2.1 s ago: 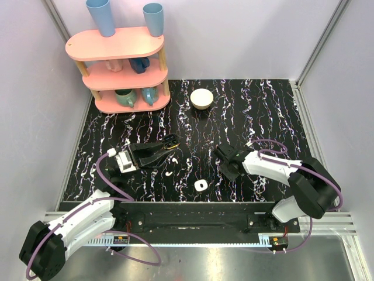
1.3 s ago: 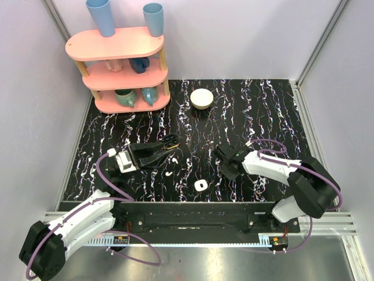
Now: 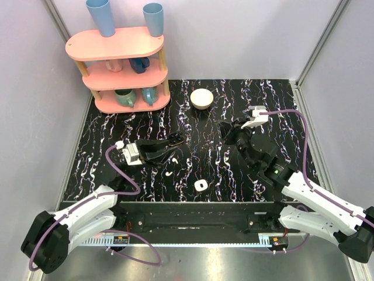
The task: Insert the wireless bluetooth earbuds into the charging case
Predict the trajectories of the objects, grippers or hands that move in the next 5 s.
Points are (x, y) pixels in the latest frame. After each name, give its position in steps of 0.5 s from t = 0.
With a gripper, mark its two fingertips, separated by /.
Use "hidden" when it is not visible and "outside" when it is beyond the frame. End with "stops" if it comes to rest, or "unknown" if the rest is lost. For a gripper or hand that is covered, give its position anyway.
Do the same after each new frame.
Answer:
black earbud: (220, 123) (198, 119) (182, 127) (177, 131) (175, 133) (174, 134) (174, 133) (174, 134) (173, 135) (173, 136) hidden
right gripper: (219, 124)/(221, 122) (197, 120)/(198, 117) (181, 128)/(183, 126) (176, 132)/(177, 129) (174, 134)/(175, 131) (173, 135)/(174, 132) (173, 135)/(174, 132) (173, 135)/(174, 133) (173, 136)/(174, 134) stops

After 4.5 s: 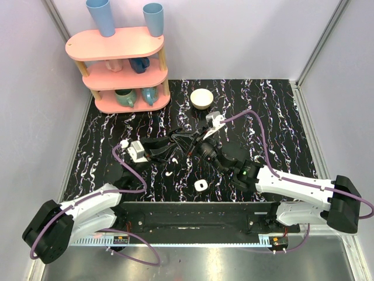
black charging case: (176, 135) (176, 135) (176, 135) (177, 136) (182, 145) (186, 147) (186, 146) (188, 140) (199, 143) (207, 146) (209, 146)
left gripper: (176, 136)/(179, 143) (176, 136)/(179, 143) (176, 136)/(179, 143) (177, 137)/(179, 144) (182, 145)/(184, 153) (186, 146)/(188, 153) (186, 145)/(188, 152) (189, 139)/(190, 146) (201, 142)/(201, 148) (210, 144)/(209, 150) (212, 144)/(211, 149)
right gripper: (172, 137)/(174, 135) (170, 138)/(172, 135) (171, 137)/(176, 133) (178, 132)/(188, 123) (190, 130)/(185, 115) (187, 142)/(181, 129) (190, 146)/(183, 133) (200, 145)/(194, 132) (219, 147)/(214, 136) (229, 149)/(225, 139) (230, 150)/(226, 140)

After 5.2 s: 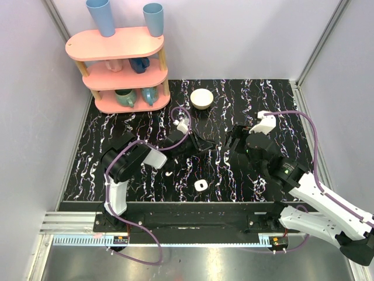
white charging case: (201, 186) (201, 186) (201, 186) (201, 186) (201, 186) (201, 186) (199, 187) (197, 188) (195, 190) (196, 191) hidden
left gripper: (213, 143)/(212, 148) (210, 147)/(209, 152) (209, 147)/(208, 154) (194, 136)/(191, 145) (176, 133)/(171, 147) (169, 136)/(163, 151) stops
right gripper: (230, 150)/(226, 140) (232, 152)/(228, 141) (232, 152)/(228, 141) (222, 165)/(220, 150) (211, 184)/(204, 175) (203, 190)/(197, 178) (198, 193)/(193, 178) (194, 197)/(189, 179) (191, 200)/(185, 180) (196, 202)/(184, 186) (200, 203)/(186, 190)

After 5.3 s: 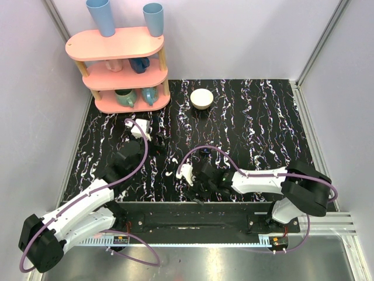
left gripper: (169, 138)/(165, 153) (169, 139)/(164, 154) (168, 137)/(162, 153) (169, 137)/(162, 153) (174, 138)/(173, 154) (180, 139)/(187, 155) (188, 143)/(193, 158) (194, 145)/(196, 154) (197, 145)/(198, 153) stops
right gripper: (202, 203)/(188, 193) (203, 201)/(188, 193) (201, 197)/(188, 190) (201, 183)/(192, 178) (201, 167)/(197, 162) (200, 155)/(202, 149) stops

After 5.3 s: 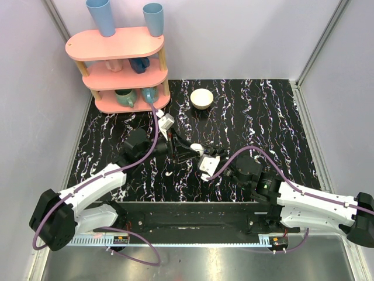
white charging case: (198, 149) (198, 149) (189, 147) (183, 147) (182, 149) (181, 151) (180, 152) (180, 152) (180, 154) (178, 154) (175, 152)
left gripper: (198, 148)/(198, 154) (199, 148)/(199, 154) (189, 146)/(191, 152) (182, 147)/(186, 153) (181, 148)/(184, 154) (179, 149)/(183, 156) (179, 151)/(183, 158) (179, 153)/(183, 160) (179, 155)/(184, 161) (178, 154)/(183, 160) (174, 152)/(179, 158)
right gripper: (200, 153)/(202, 146) (200, 153)/(203, 147) (199, 148)/(215, 131) (196, 142)/(218, 124) (191, 151)/(211, 127) (187, 155)/(207, 129) (186, 154)/(206, 130) (183, 150)/(203, 133) (181, 148)/(200, 132) (179, 147)/(199, 131) (188, 141)/(208, 127)

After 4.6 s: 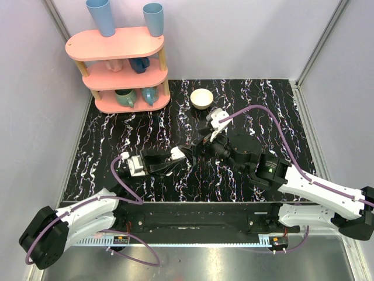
white charging case: (178, 153) (174, 151) (162, 153) (149, 155) (152, 154) stops
left gripper: (178, 154)/(182, 160) (174, 152)/(178, 158) (160, 153)/(166, 159) (145, 156)/(153, 161) (149, 154)/(157, 160) stops
right gripper: (179, 147)/(199, 131) (190, 140)/(210, 126) (194, 141)/(204, 130) (194, 146)/(190, 137) (179, 156)/(174, 146) (177, 162)/(169, 152) (177, 163)/(167, 153) (176, 163)/(170, 156) (176, 163)/(172, 158) stops

